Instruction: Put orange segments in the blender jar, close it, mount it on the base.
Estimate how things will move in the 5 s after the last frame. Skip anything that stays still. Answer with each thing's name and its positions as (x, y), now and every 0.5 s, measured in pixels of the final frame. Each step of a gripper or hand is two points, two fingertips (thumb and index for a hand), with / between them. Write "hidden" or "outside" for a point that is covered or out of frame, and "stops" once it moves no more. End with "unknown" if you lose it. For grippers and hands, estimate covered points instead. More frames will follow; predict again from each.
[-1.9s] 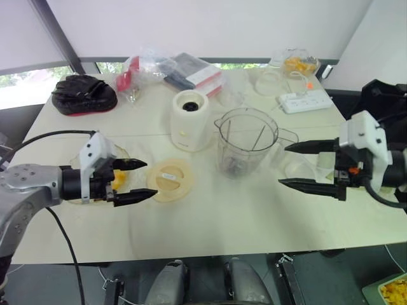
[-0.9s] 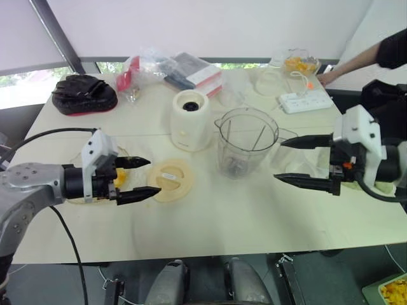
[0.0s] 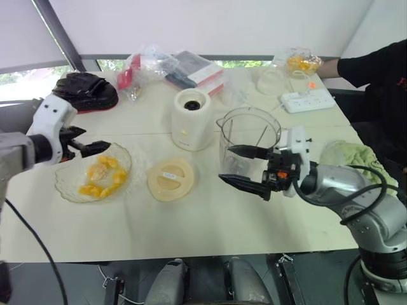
peeled orange piece: (96, 172) (96, 172) (96, 172) (96, 172) (96, 172) (95, 169) (99, 151) (100, 111) (221, 48) (223, 87) (224, 127)
white paper tissue: hidden hidden (364, 107) (364, 118) (365, 128) (365, 129) (375, 125) (400, 125) hidden hidden hidden
left gripper: (86, 131)/(111, 144) (86, 161)/(94, 163) (89, 165)/(97, 167) (94, 169)/(98, 174) (99, 172)/(100, 182) (94, 168)/(97, 175) (102, 156)/(106, 158) (104, 116)/(111, 118) (220, 52)/(225, 61) (229, 73)/(232, 88) (238, 95)/(239, 115)
right gripper: (227, 148)/(218, 175) (223, 151)/(214, 177) (222, 149)/(212, 175) (224, 150)/(213, 176) (225, 151)/(214, 176) (225, 151)/(214, 176) (226, 151)/(215, 177) (230, 154)/(219, 180) (244, 152)/(229, 175) (258, 151)/(239, 172) (272, 150)/(249, 169)
human hand on the left: (314, 72)/(308, 69) (315, 74)/(310, 70) (351, 96)/(342, 97) (352, 108)/(348, 112) (354, 121)/(355, 128) (359, 122)/(361, 127) (375, 114)/(369, 118) (391, 116)/(388, 123) outside outside outside

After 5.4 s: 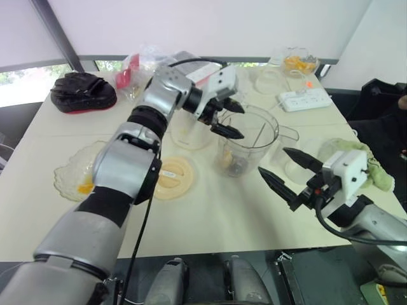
clear plastic measuring cup: (311, 160) (311, 160) (311, 160) (311, 160) (311, 160) (311, 160) (311, 160) (312, 162) (313, 163) (330, 140) (313, 116)
left gripper: (245, 112)/(244, 137) (214, 104)/(219, 127) (193, 123)/(200, 147) (193, 155)/(198, 182) (196, 154)/(202, 180) (195, 155)/(201, 182) (194, 154)/(200, 182) stops
right gripper: (283, 149)/(258, 166) (308, 146)/(280, 158) (339, 150)/(308, 153) (359, 170)/(330, 160) (356, 179)/(328, 168) (354, 181)/(330, 169) (345, 174)/(330, 166) (344, 166)/(336, 163) (346, 163)/(340, 163) (366, 128)/(358, 128) (346, 91)/(339, 93)

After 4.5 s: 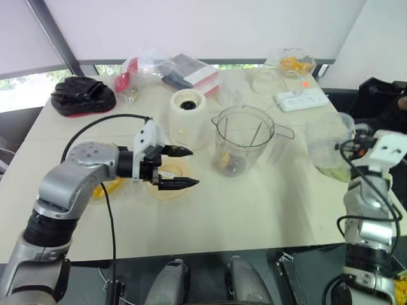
clear plastic measuring cup: (330, 140) (313, 116) (296, 92) (277, 77) (265, 90) (256, 99) (295, 74) (332, 109) (320, 139) (310, 162) (312, 161)
left gripper: (193, 153)/(200, 182) (194, 152)/(201, 179) (194, 150)/(202, 177) (193, 144)/(203, 170) (193, 136)/(204, 160) (193, 132)/(207, 155) (195, 133)/(207, 157) (195, 134)/(207, 158) (192, 143)/(203, 168) (191, 151)/(201, 177) (191, 151)/(201, 178)
right gripper: (366, 128)/(358, 128) (346, 91)/(339, 93) (326, 55)/(319, 59) (302, 33)/(297, 37) (286, 47)/(281, 51) (274, 56)/(270, 60) (331, 44)/(324, 48) (368, 105)/(360, 107) (354, 138)/(347, 138) (343, 163)/(336, 161) (345, 161)/(338, 159)

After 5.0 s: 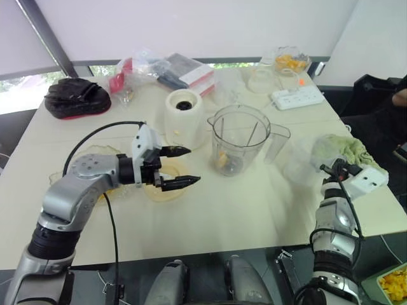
peeled orange piece: (221, 159) (221, 159) (221, 159) (223, 160) (225, 161) (228, 160) stops
clear plastic measuring cup: (312, 161) (308, 163) (305, 163) (307, 164) (309, 165) (312, 165) (318, 165) stops
beige blender lid: (166, 180) (166, 180) (166, 180) (168, 180) (169, 179) (170, 179) (172, 178) stops
clear blender jar: (241, 140) (241, 140) (241, 140) (243, 140) (245, 141) (247, 141) (251, 141) stops
left gripper: (191, 151)/(201, 178) (193, 151)/(203, 178) (193, 154)/(203, 180) (191, 154)/(200, 180) (189, 153)/(196, 179) (170, 160)/(172, 187) (163, 159)/(160, 181) (167, 165)/(159, 183) (172, 168)/(164, 186) (178, 168)/(170, 185) (177, 171)/(174, 181)
right gripper: (345, 161)/(338, 159) (340, 174)/(327, 168) (344, 185)/(319, 173) (327, 181)/(306, 182) (311, 178)/(293, 191) (270, 168)/(259, 192) (241, 169)/(233, 195) (241, 176)/(229, 201) (243, 177)/(230, 201) (244, 174)/(230, 198) (247, 173)/(231, 195)

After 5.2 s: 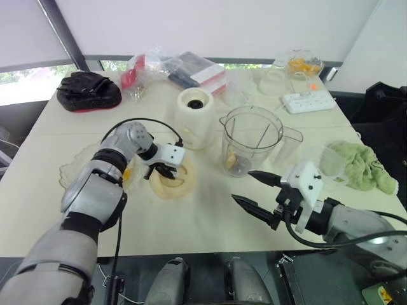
peeled orange piece: (230, 160) (230, 160) (226, 159) (225, 159) (222, 159) (221, 161) (216, 163) (212, 165) stops
clear plastic measuring cup: (321, 165) (321, 165) (312, 163) (311, 162) (307, 161) (306, 161) (302, 161) stops
beige blender lid: (174, 177) (179, 154) (191, 131) (188, 124) (187, 110) (204, 82) (225, 106) (231, 121) (227, 123) (225, 125) (225, 132)
clear blender jar: (252, 141) (252, 141) (247, 140) (246, 140) (242, 139) (239, 139) (233, 140) (228, 142) (227, 143) stops
left gripper: (177, 172)/(175, 179) (182, 146)/(182, 155) (192, 124)/(192, 133) (188, 118)/(189, 128) (187, 103)/(189, 114) (204, 71)/(206, 85) (227, 96)/(226, 109) (235, 112)/(232, 124) (231, 115)/(227, 127) (229, 116)/(225, 128) (228, 124)/(225, 135)
right gripper: (247, 172)/(231, 194) (275, 170)/(253, 182) (297, 156)/(271, 159) (292, 147)/(267, 149) (287, 143)/(269, 141) (279, 137)/(266, 138) (273, 139)/(260, 139) (270, 141)/(255, 141) (269, 143)/(254, 142) (268, 145)/(253, 143) (270, 147)/(253, 146)

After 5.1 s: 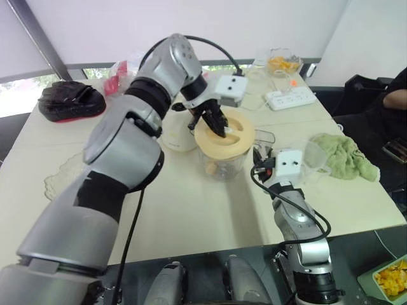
peeled orange piece: (211, 168) (211, 169) (210, 170) (210, 170) (209, 171) (207, 172) (199, 177) (204, 159) (204, 105) (185, 73) (173, 83)
beige blender lid: (225, 134) (224, 134) (222, 133) (221, 133) (220, 134) (215, 135) (203, 140) (211, 111) (224, 68) hidden (177, 10)
clear blender jar: (226, 146) (226, 147) (224, 148) (223, 148) (222, 149) (218, 150) (207, 154) (215, 131) (219, 69) (198, 38) (184, 51)
left gripper: (228, 126)/(225, 137) (228, 126)/(225, 138) (225, 125)/(224, 136) (224, 124)/(223, 135) (223, 123)/(223, 136) (227, 110)/(229, 129) (226, 51)/(243, 62) (169, 44)/(194, 49) (154, 111)/(177, 124) (156, 136)/(179, 147) (151, 138)/(176, 149)
right gripper: (270, 148)/(254, 147) (270, 149)/(253, 148) (268, 148)/(252, 148) (266, 146)/(251, 147) (264, 145)/(250, 146) (260, 144)/(246, 146) (248, 144)/(236, 146) (260, 119)/(246, 121) (271, 50)/(256, 53) (248, 14)/(236, 17) (229, 33)/(218, 35)
human hand on the right: outside outside outside outside outside (405, 147)/(395, 159) (401, 140)/(393, 157) (392, 119)/(397, 142) outside outside (403, 136)/(397, 141)

